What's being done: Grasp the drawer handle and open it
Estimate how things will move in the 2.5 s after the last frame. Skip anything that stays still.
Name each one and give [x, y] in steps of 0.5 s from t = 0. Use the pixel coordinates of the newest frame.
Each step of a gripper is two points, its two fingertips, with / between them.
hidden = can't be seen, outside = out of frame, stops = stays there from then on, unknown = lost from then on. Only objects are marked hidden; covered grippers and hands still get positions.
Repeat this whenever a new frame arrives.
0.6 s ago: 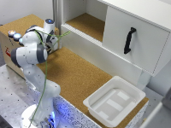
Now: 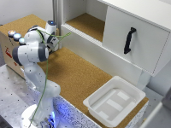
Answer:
wooden drawer with black handle: [34, 49] [34, 49] [34, 49] [36, 50] [38, 52] [41, 54]
gripper: [52, 50]/[46, 44] [50, 49]/[47, 46] [50, 48]/[48, 46] [51, 49]/[49, 47] [55, 51]/[53, 49] [58, 53]/[56, 51]

